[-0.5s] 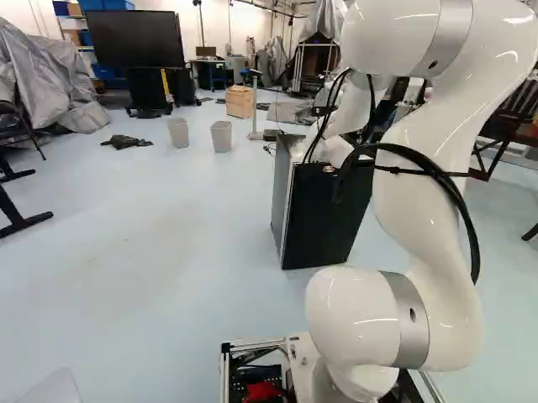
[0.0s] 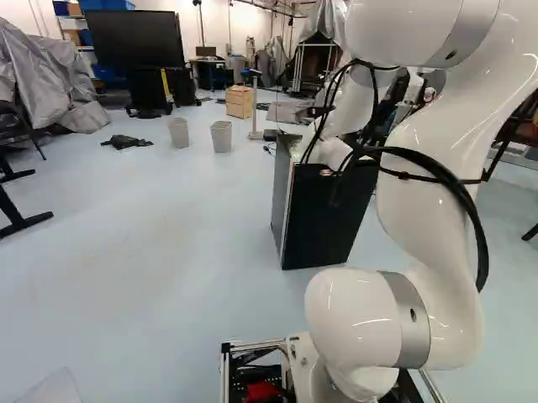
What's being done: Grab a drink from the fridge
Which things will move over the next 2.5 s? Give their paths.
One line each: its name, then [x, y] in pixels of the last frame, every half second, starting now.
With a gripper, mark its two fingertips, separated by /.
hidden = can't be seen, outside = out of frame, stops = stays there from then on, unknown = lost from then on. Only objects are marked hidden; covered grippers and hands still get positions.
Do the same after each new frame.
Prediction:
red drink can: hidden hidden hidden [298, 171] [297, 177] [297, 183]
robot's right gripper: [309, 130]/[320, 131] [302, 137]/[314, 137] [295, 150]/[307, 150] [291, 163]/[304, 163] [289, 173]/[302, 173] [288, 176]/[302, 176]

